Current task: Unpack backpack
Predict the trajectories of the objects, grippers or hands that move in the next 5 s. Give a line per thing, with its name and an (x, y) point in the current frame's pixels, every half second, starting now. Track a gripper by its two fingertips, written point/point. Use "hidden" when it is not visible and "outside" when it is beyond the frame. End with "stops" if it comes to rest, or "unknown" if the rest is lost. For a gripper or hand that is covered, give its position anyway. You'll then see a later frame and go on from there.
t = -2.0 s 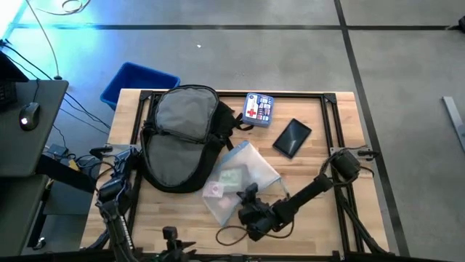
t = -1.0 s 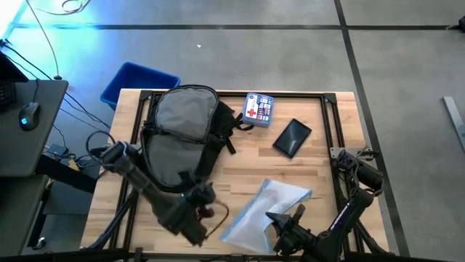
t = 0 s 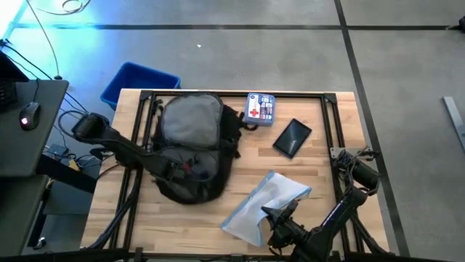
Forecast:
grey and black backpack: (196, 148) (210, 170) (210, 170) (211, 168) (214, 171) (214, 176) (213, 178) (218, 182) (222, 184) (222, 178) (224, 181)
translucent mesh pouch with blue trim: (264, 207) (263, 227) (248, 196) (238, 196) (225, 196) (214, 192) (222, 196) (237, 211) (236, 207) (237, 194) (239, 197)
robot's left gripper: (209, 178)/(212, 187) (221, 214)/(220, 219) (194, 190)/(192, 195) (191, 158)/(191, 167) (199, 155)/(199, 156) (198, 153)/(198, 153) (194, 152)/(194, 152) (206, 165)/(206, 165) (215, 179)/(215, 179) (213, 173)/(213, 173) (212, 172)/(212, 172)
robot's right gripper: (262, 207)/(262, 207) (267, 216)/(267, 216) (255, 191)/(255, 191) (252, 196)/(252, 196) (245, 207)/(245, 207) (218, 192)/(218, 192) (231, 208)/(231, 208) (217, 203)/(217, 203) (208, 183)/(208, 183) (220, 171)/(220, 171) (216, 182)/(217, 173)

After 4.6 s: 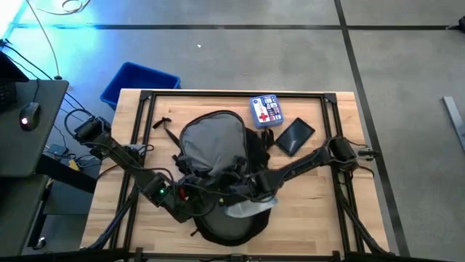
grey and black backpack: (222, 177) (224, 182) (227, 187) (227, 189) (227, 189) (227, 188) (227, 187) (227, 187) (227, 189) stops
translucent mesh pouch with blue trim: (238, 191) (240, 198) (242, 204) (245, 209) (246, 211) (244, 209) (237, 202) (230, 197) (230, 200) (225, 201) (222, 203)
robot's left gripper: (214, 172)/(214, 172) (212, 173)/(212, 173) (212, 174)/(212, 174) (212, 173)/(212, 173) (211, 172)/(211, 172) (211, 173)/(211, 173) (220, 189)/(220, 189) (216, 189)/(216, 189) (213, 185)/(213, 185) (211, 191)/(211, 191) (210, 189)/(210, 189)
robot's right gripper: (219, 168)/(219, 168) (217, 187)/(217, 176) (224, 213)/(220, 200) (215, 236)/(212, 220) (265, 248)/(261, 234) (250, 234)/(248, 225) (217, 204)/(217, 204) (208, 195)/(208, 194) (216, 231)/(215, 217) (220, 212)/(221, 205) (211, 221)/(211, 215)

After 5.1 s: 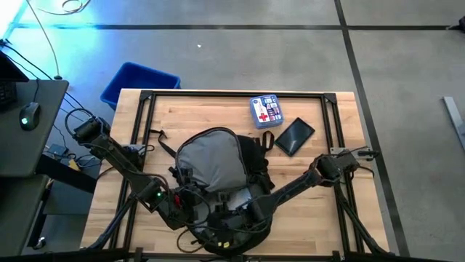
grey and black backpack: (224, 191) (224, 191) (224, 191) (203, 160) (206, 159) (204, 159) (213, 154) (213, 154) (213, 154) (208, 152) (203, 151)
translucent mesh pouch with blue trim: (222, 203) (223, 205) (223, 205) (199, 171) (203, 170) (203, 169) (211, 164) (211, 164) (211, 164) (208, 163) (203, 162)
black tablet: (294, 137) (294, 137) (294, 137) (294, 137) (294, 137) (294, 137) (292, 136) (274, 158) (265, 167) stops
robot's left gripper: (210, 188)/(210, 188) (207, 186)/(207, 186) (206, 178)/(206, 181) (179, 140)/(180, 141) (184, 146)/(186, 149) (177, 126)/(185, 133) (194, 123)/(204, 128) (210, 134)/(217, 139) (265, 189)/(265, 194) (258, 181)/(259, 182) (255, 179)/(255, 179)
robot's right gripper: (210, 223)/(210, 215) (247, 199)/(250, 191) (282, 163)/(287, 158) (256, 165)/(259, 160) (259, 170)/(263, 165) (282, 151)/(286, 147) (284, 147)/(288, 144) (256, 163)/(259, 159) (280, 153)/(286, 146) (277, 150)/(284, 145) (274, 160)/(279, 157)

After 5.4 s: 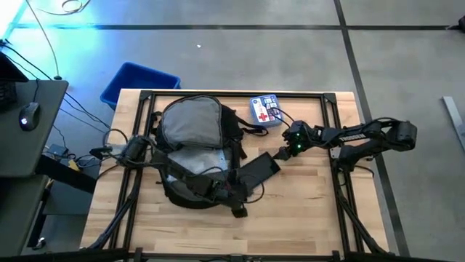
grey and black backpack: (199, 151) (197, 149) (197, 148) (196, 145) stops
translucent mesh pouch with blue trim: (198, 162) (193, 159) (195, 158) (195, 155) stops
black tablet: (257, 171) (258, 170) (259, 168) (259, 156) (260, 152) (240, 158) (204, 164) (203, 164) (199, 166) (191, 172) (193, 175)
robot's left gripper: (254, 190)/(254, 190) (241, 188)/(241, 188) (245, 183)/(245, 183) (247, 179)/(247, 179) (247, 194)/(248, 194) (216, 191)/(216, 191) (204, 199)/(204, 199) (182, 194)/(182, 194) (183, 184)/(183, 184) (191, 190)/(191, 190) (193, 192)/(193, 192)
robot's right gripper: (275, 161)/(280, 158) (274, 166)/(279, 163) (271, 169)/(276, 166) (270, 169)/(273, 167) (269, 163)/(269, 163) (251, 168)/(251, 168) (203, 155)/(203, 155) (215, 182)/(215, 182) (224, 178)/(224, 178) (211, 172)/(211, 172) (212, 174)/(212, 174)

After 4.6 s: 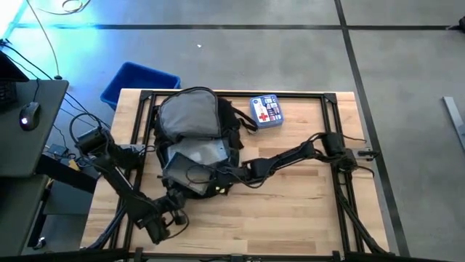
translucent mesh pouch with blue trim: (198, 153) (198, 152) (198, 151) (197, 149) (197, 147) (196, 145) stops
black tablet: (188, 173) (194, 174) (195, 170) (195, 167) (195, 163) (195, 160) (196, 161) (197, 161) (192, 155) (190, 139) (189, 144)
robot's left gripper: (193, 192)/(193, 192) (192, 193)/(192, 193) (190, 179)/(190, 179) (188, 151)/(188, 151) (184, 135)/(184, 135) (189, 156)/(189, 156) (194, 173)/(194, 173) (198, 170)/(198, 170) (198, 177)/(198, 177) (187, 154)/(187, 154) (184, 147)/(184, 147)
robot's right gripper: (214, 168)/(214, 168) (210, 182)/(210, 181) (208, 193)/(208, 187) (208, 175)/(209, 169) (211, 162)/(212, 156) (210, 167)/(209, 161) (216, 162)/(216, 155) (212, 171)/(212, 167) (203, 147)/(203, 147) (201, 142)/(202, 142) (204, 136)/(204, 132)

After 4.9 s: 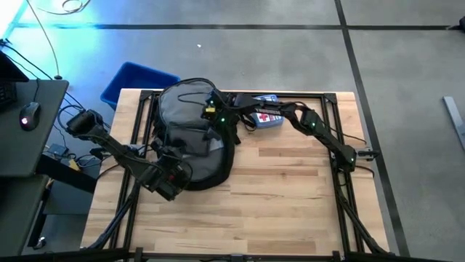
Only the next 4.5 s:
black tablet: (189, 141) (190, 152) (192, 164) stops
blue first aid kit: (267, 111) (267, 111) (267, 111) (267, 111) (267, 111) (267, 111) (266, 121) (270, 157) (274, 177) (270, 174)
robot's left gripper: (184, 147)/(184, 147) (181, 145)/(181, 145) (177, 147)/(177, 147) (177, 154)/(177, 154) (181, 164)/(181, 164) (189, 168)/(189, 168) (213, 158)/(213, 158) (238, 154)/(238, 154) (257, 163)/(257, 163) (259, 165)/(259, 165)
robot's right gripper: (203, 140)/(203, 137) (211, 134)/(210, 127) (205, 144)/(202, 137) (211, 127)/(210, 120) (225, 140)/(224, 137) (265, 110)/(265, 109) (270, 129)/(270, 129) (272, 161)/(272, 161) (264, 185)/(264, 185) (259, 180)/(259, 180)

